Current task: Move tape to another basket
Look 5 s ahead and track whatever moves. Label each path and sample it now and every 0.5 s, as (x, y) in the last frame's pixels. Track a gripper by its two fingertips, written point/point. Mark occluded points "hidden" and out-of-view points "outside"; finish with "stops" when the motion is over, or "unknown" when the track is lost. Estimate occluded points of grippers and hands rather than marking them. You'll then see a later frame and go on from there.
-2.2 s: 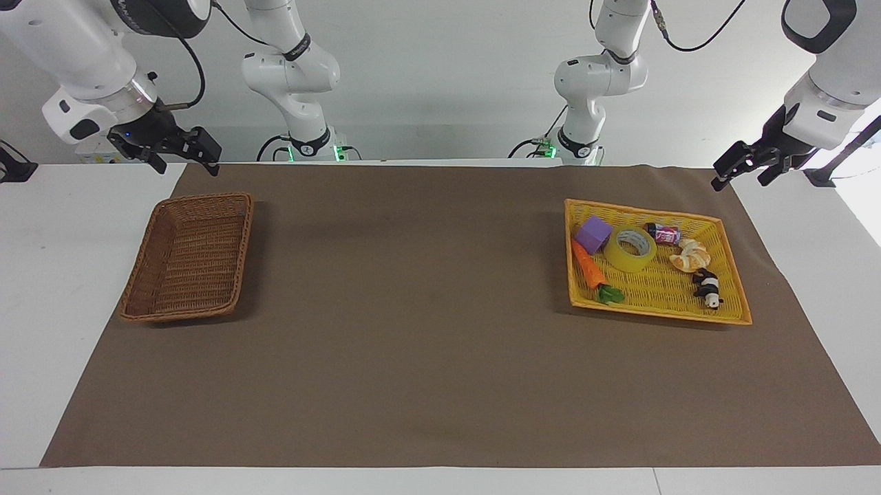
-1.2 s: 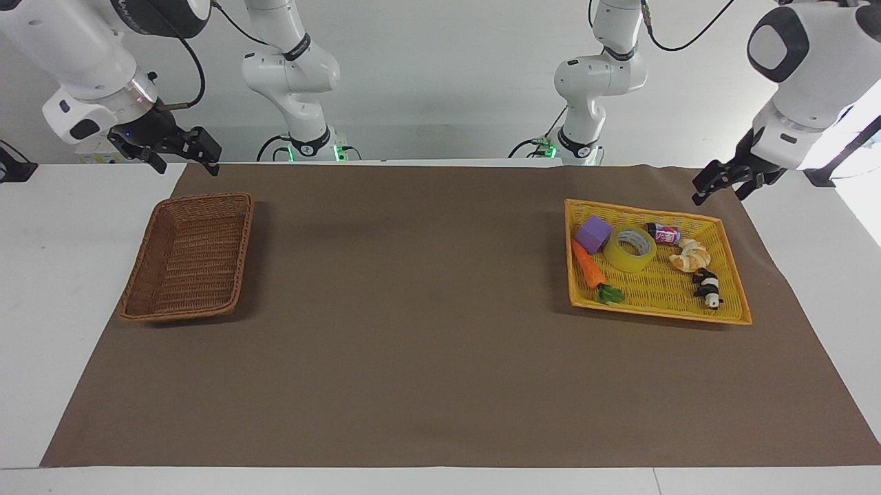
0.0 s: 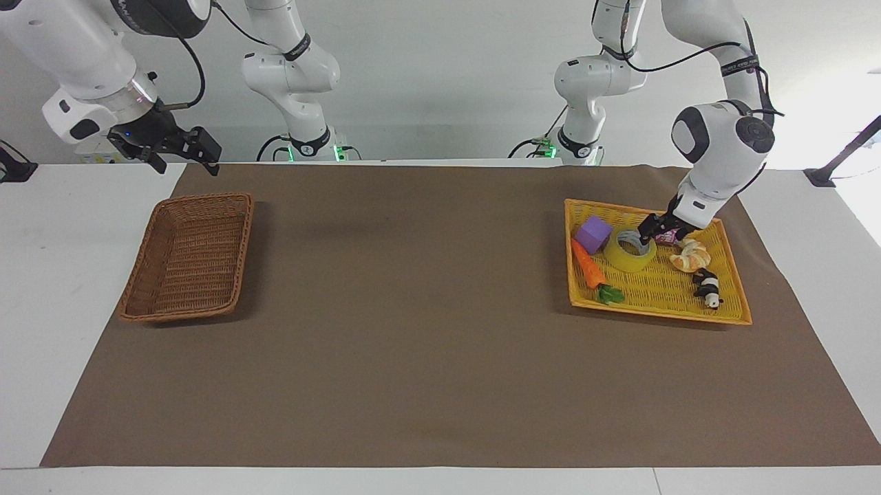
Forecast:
yellow tape roll: (630, 249) (630, 249) (630, 249) (630, 249) (630, 249) (629, 247) (600, 242) (562, 237) (496, 240) (485, 240) (483, 239)
robot's left gripper: (644, 243)/(677, 239) (641, 245)/(675, 245) (636, 251)/(670, 253) (636, 251)/(663, 255) (639, 253)/(651, 254) (639, 252)/(647, 253) (649, 239)/(657, 240) (562, 246)/(571, 246) (496, 249)/(504, 251) stops
robot's right gripper: (165, 169)/(214, 171) (165, 169)/(214, 171) (165, 169)/(214, 171) (165, 169)/(214, 171) (165, 169)/(214, 171) (165, 169)/(214, 171) (165, 169)/(214, 171) (165, 169)/(214, 171) (164, 169)/(213, 171) (241, 190)/(279, 171) (367, 207)/(393, 179)

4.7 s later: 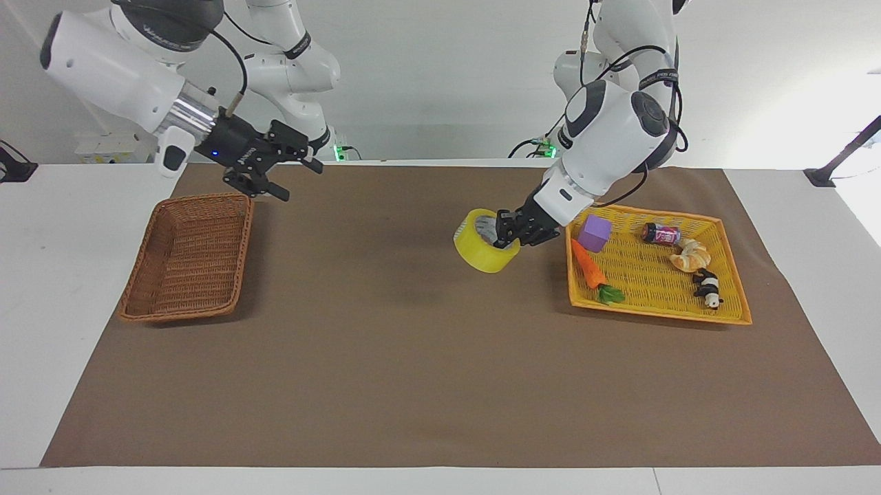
robot's left gripper: (497, 250)/(505, 252) (492, 248)/(501, 250) (492, 248)/(501, 249) (492, 248)/(501, 249) (492, 248)/(501, 249) (492, 248)/(501, 249) (494, 249)/(503, 250) (495, 249)/(503, 250) (493, 248)/(502, 249) (488, 237)/(516, 243) (557, 190)/(591, 199)
robot's right gripper: (287, 195)/(318, 170) (398, 215)/(423, 188) (433, 231)/(459, 206) (437, 240)/(462, 217) (451, 238)/(475, 214) (454, 237)/(477, 215) (459, 240)/(478, 223) stops

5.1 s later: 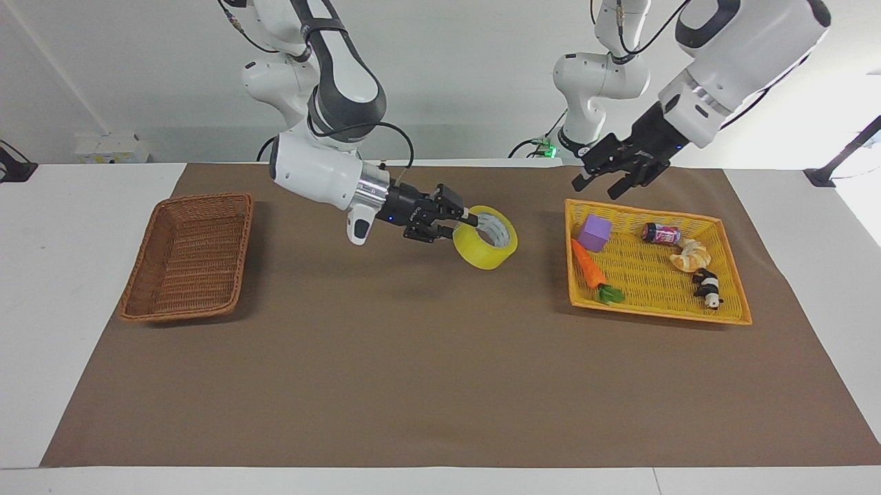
yellow tape roll: (486, 238) (401, 246) (257, 239) (206, 243) (207, 248) (204, 251) (199, 258) stops
robot's left gripper: (575, 188)/(608, 196) (675, 207)/(711, 202) (708, 202)/(748, 200) (723, 201)/(762, 197) (733, 204)/(772, 199) (734, 203)/(777, 197) (728, 197)/(774, 193) (711, 200)/(757, 199) (704, 204)/(750, 205) stops
robot's right gripper: (461, 236)/(476, 222) (372, 245)/(383, 231) (208, 235)/(217, 222) (186, 242)/(194, 230) (188, 245)/(195, 233) (184, 248)/(195, 234) (157, 252)/(181, 231) (150, 220)/(194, 211) (153, 181)/(201, 178) (159, 178)/(206, 177) (159, 176)/(208, 175)

